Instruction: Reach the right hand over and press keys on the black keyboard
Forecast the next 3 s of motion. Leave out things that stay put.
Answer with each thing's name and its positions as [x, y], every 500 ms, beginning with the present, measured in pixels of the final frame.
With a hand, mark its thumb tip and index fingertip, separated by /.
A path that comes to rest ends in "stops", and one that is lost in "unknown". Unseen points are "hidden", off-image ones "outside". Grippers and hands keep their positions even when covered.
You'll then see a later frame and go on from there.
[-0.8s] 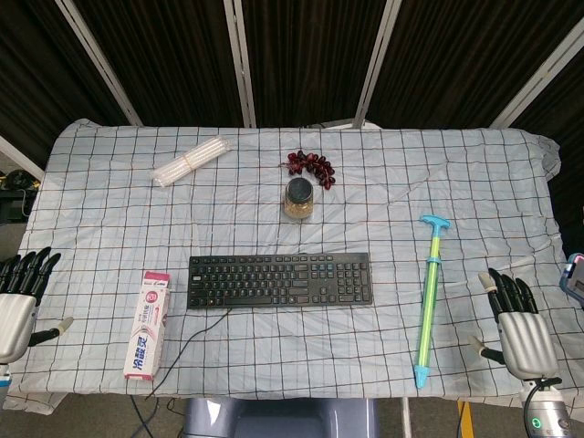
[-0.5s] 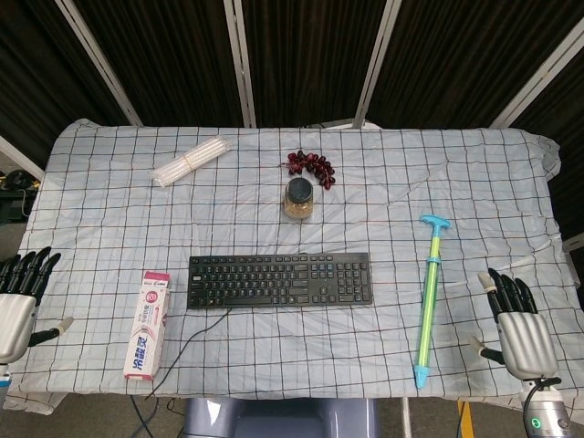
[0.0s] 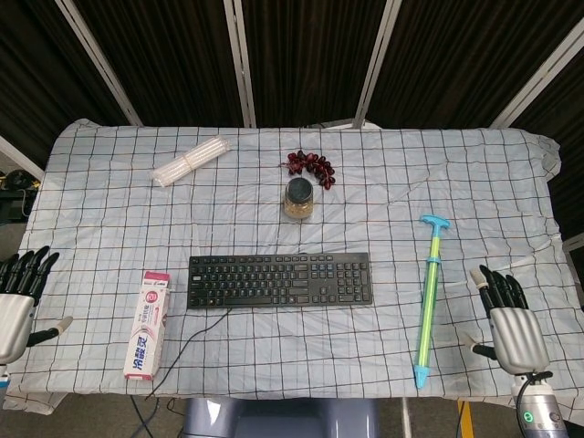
right robot hand: [462, 334]/[473, 270] [420, 303]/[419, 257] [346, 306]/[341, 272] [347, 304]/[344, 271] [345, 304]/[342, 272] stops

